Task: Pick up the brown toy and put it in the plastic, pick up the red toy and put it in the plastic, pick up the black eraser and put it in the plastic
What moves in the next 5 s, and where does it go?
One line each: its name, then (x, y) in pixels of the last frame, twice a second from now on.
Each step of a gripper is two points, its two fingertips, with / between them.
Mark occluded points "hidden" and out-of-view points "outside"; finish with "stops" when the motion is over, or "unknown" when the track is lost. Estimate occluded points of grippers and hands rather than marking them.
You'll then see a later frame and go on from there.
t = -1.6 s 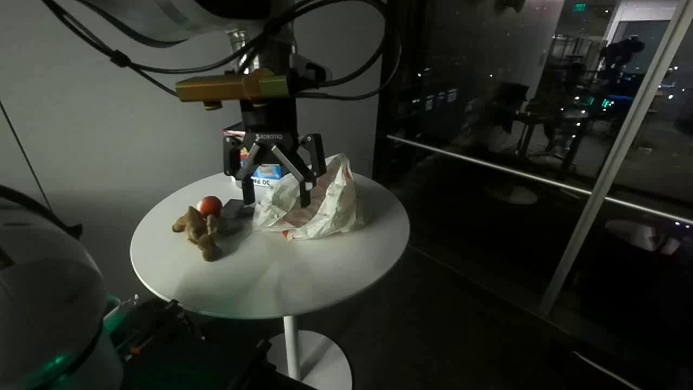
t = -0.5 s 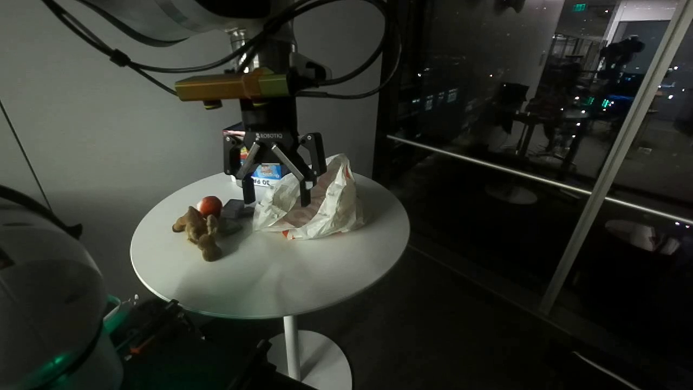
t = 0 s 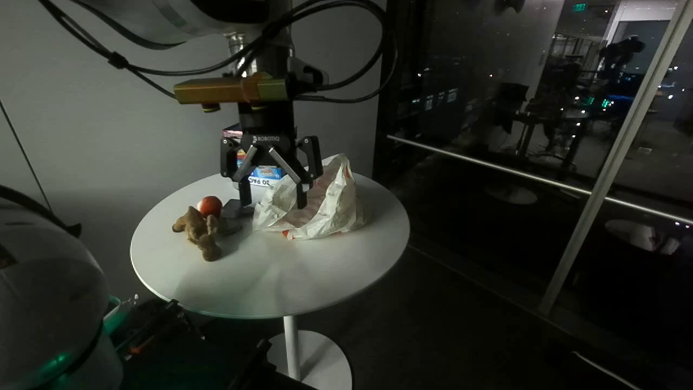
brown plush toy: (198, 232) (198, 232) (198, 232) (201, 232) (203, 233) (206, 233) (210, 234) (220, 226) (240, 204) (275, 188) (289, 191)
gripper: (304, 206)/(252, 205) (249, 217)/(200, 220) (215, 221)/(173, 232) (209, 219)/(174, 230) (212, 228)/(181, 240) (220, 240)/(194, 253) (222, 251)/(211, 256) (224, 251)/(222, 251) (242, 211)/(242, 211) (277, 193)/(277, 193) (300, 196)/(300, 196)

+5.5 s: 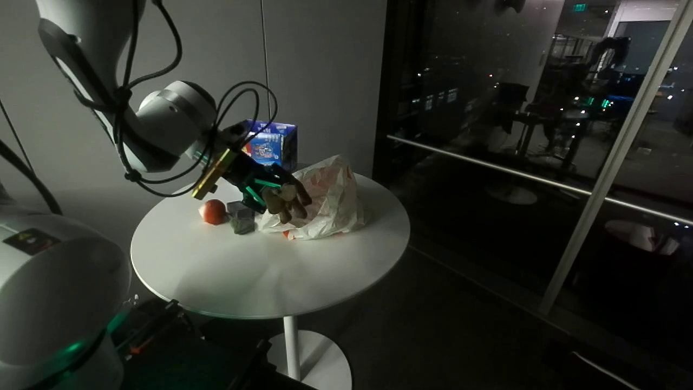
brown plush toy: (286, 200) (291, 196) (291, 203) (281, 206) (287, 203) (298, 200) (307, 197) (304, 196) (301, 204) (298, 213) (298, 213)
gripper: (289, 204)/(289, 204) (299, 195)/(299, 195) (291, 209)/(290, 209) (280, 210)/(279, 210) (290, 206)/(290, 206) (303, 200)/(303, 200) (319, 205)/(318, 205) (314, 197)/(303, 207) (302, 176)/(281, 196) (273, 186)/(243, 202) (270, 188)/(241, 204)

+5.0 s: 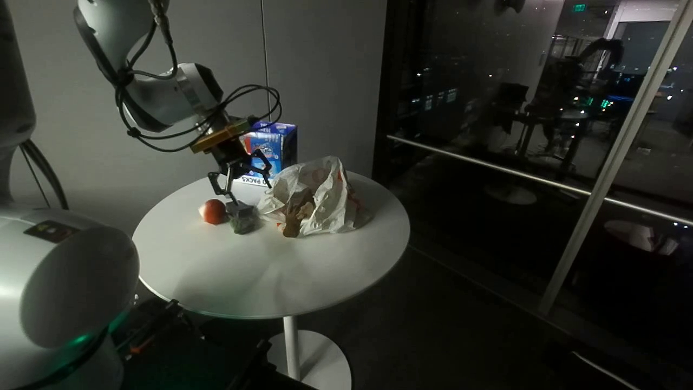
red plush radish with green leaves: (225, 216) (225, 216) (225, 216) (226, 216) (226, 217) (223, 216) (227, 204) (238, 191) (256, 190) (276, 195) (290, 198)
gripper: (270, 188)/(241, 204) (246, 206)/(219, 222) (222, 196)/(201, 214) (225, 195)/(204, 212) (225, 215)/(207, 224) (217, 216)/(211, 219) (221, 198)/(215, 201) (237, 182)/(231, 186) (258, 171)/(254, 176) (285, 179)/(282, 183) (291, 189)/(287, 193)

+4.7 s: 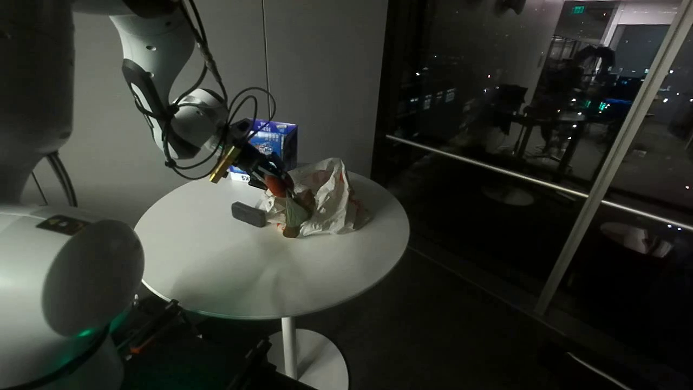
red plush radish with green leaves: (286, 197) (293, 199) (300, 201) stops
gripper: (289, 184)/(286, 188) (295, 189)/(291, 193) (307, 190)/(304, 193) (314, 195)/(311, 198) (314, 196)/(311, 199) (315, 190)/(307, 199) (299, 181)/(285, 195) (267, 179)/(248, 193) (261, 186)/(241, 200) (263, 191)/(239, 203) (270, 196)/(247, 205)

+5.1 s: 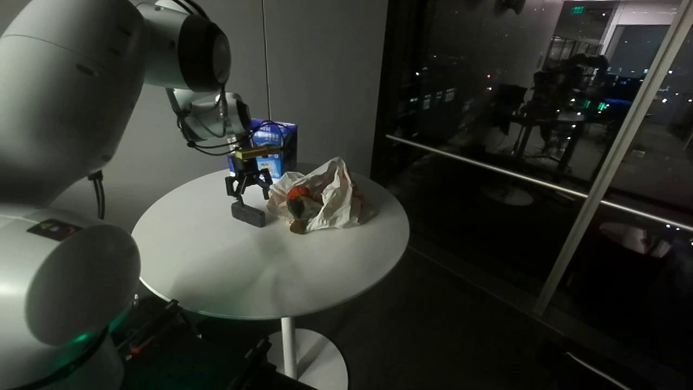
black eraser: (249, 215) (249, 215) (248, 213) (254, 205) (267, 194) (280, 183) (297, 180) (304, 179) (295, 179) (295, 184) (301, 199)
gripper: (267, 200)/(245, 207) (251, 213)/(230, 218) (249, 218)/(240, 220) (253, 207)/(246, 210) (261, 191)/(253, 194) (282, 177)/(274, 180) (307, 176)/(301, 178) (314, 175)/(310, 177) (305, 175)/(303, 180) (307, 183)/(302, 188) (314, 197)/(309, 203)

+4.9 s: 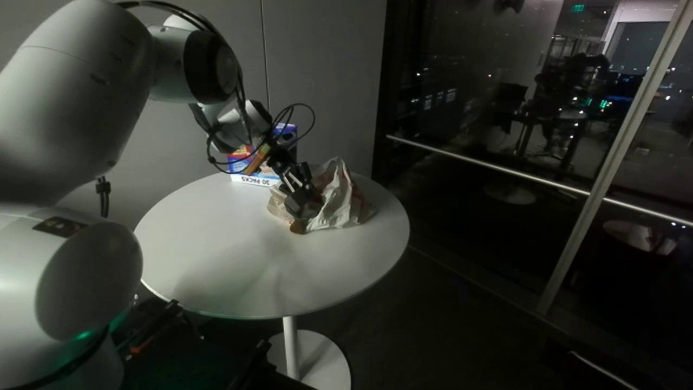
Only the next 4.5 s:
black eraser: (300, 198) (310, 200) (316, 192) (319, 188) (320, 184) (309, 201) stops
gripper: (314, 196)/(308, 201) (317, 198)/(312, 203) (325, 187)/(322, 192) (332, 183)/(329, 188) (331, 180)/(325, 193) (311, 171)/(299, 186) (301, 173)/(282, 184) (285, 193)/(261, 200) (277, 197)/(252, 204) (273, 198)/(250, 203)

